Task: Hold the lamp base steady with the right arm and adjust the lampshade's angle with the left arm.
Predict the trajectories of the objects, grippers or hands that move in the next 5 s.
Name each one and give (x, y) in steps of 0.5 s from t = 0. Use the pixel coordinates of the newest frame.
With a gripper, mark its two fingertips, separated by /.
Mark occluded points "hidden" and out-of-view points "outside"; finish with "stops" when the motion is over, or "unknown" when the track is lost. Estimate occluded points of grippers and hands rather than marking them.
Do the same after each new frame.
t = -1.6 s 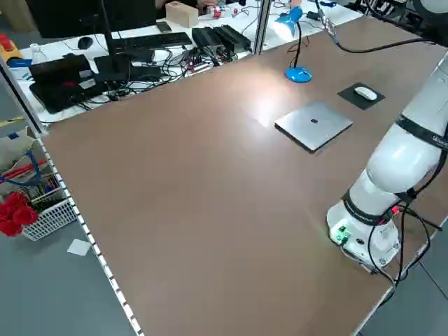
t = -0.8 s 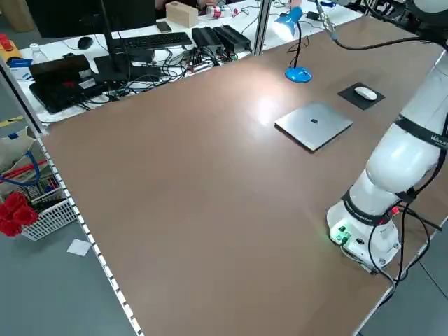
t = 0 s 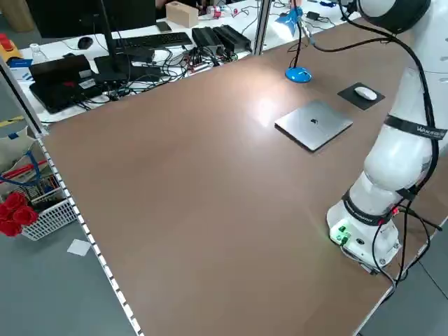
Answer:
right gripper: outside outside (308, 49)/(311, 55) (302, 55)/(305, 61) (295, 61)/(299, 66) (292, 64)/(296, 68) stops

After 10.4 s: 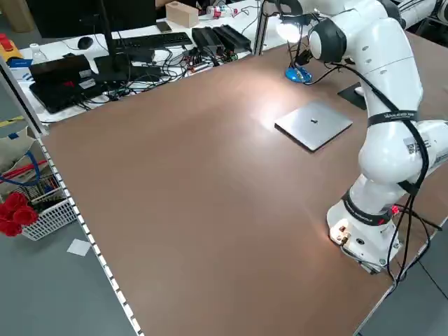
left gripper: (291, 18)/(305, 24) (292, 18)/(305, 24) (292, 18)/(306, 23) (293, 18)/(308, 22) (294, 18)/(309, 21) (295, 18)/(310, 20) (295, 18)/(311, 20) (293, 15)/(311, 16) (290, 12)/(311, 12) (288, 10)/(310, 9) outside

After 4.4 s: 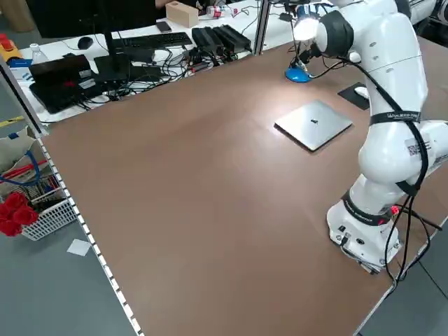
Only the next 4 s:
left gripper: (288, 10)/(310, 9) outside outside outside outside outside (241, 20)/(245, 20) (240, 17)/(245, 18) (240, 15)/(244, 15)
right gripper: (291, 64)/(295, 68) (291, 64)/(295, 68) (291, 64)/(295, 68) (291, 64)/(295, 68) (305, 58)/(309, 63) (319, 51)/(322, 57) (330, 46)/(333, 53) outside outside

